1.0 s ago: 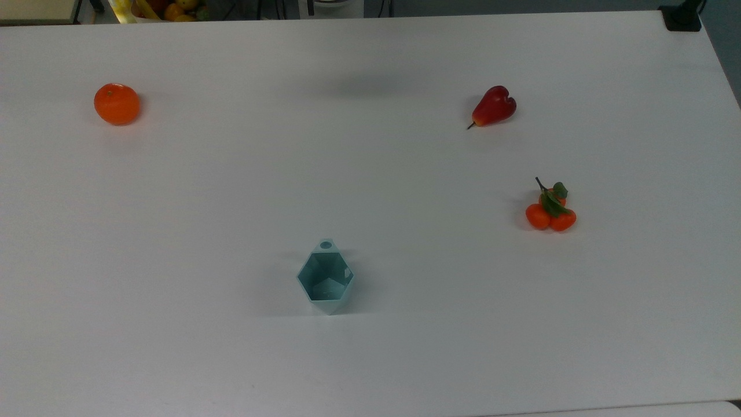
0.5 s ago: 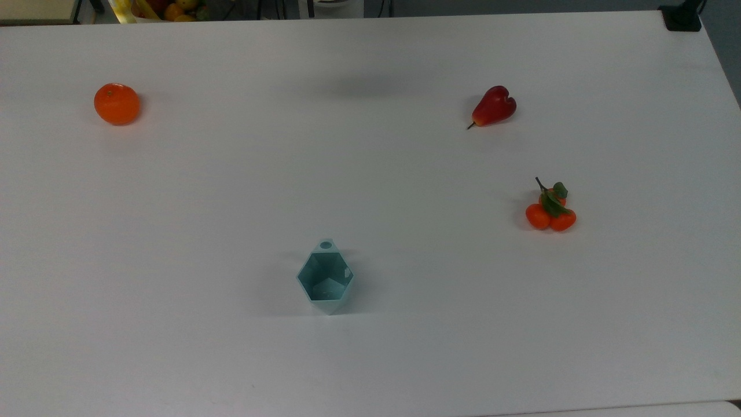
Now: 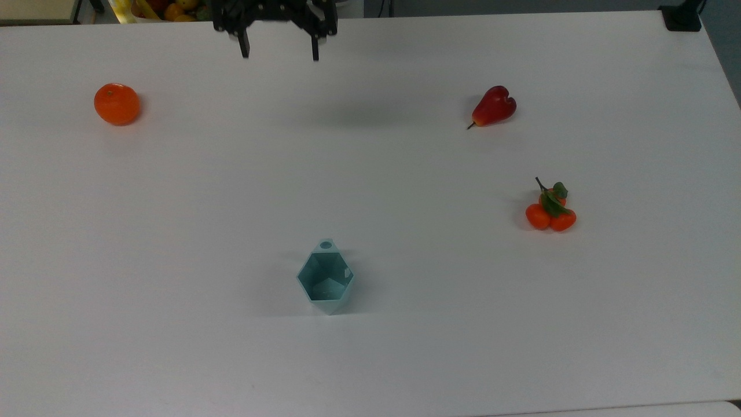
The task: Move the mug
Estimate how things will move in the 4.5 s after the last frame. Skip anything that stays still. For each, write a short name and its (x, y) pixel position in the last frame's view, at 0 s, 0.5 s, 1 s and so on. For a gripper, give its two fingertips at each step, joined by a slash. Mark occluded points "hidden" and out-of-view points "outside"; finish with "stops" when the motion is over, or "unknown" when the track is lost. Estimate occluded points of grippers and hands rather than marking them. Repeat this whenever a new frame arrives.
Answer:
teal hexagonal mug: (325, 279) (325, 279) (325, 279) (325, 279) (326, 280) (323, 270) (315, 215) (315, 162) (317, 152) (318, 147)
gripper: (246, 57)/(312, 59) (253, 141)/(317, 143) (279, 213)/(339, 214) (304, 252)/(346, 251) (321, 263)/(335, 263) (320, 262)/(335, 262) (309, 196)/(325, 197) (313, 140)/(327, 141) (316, 130)/(331, 132) (293, 104)/(340, 109)

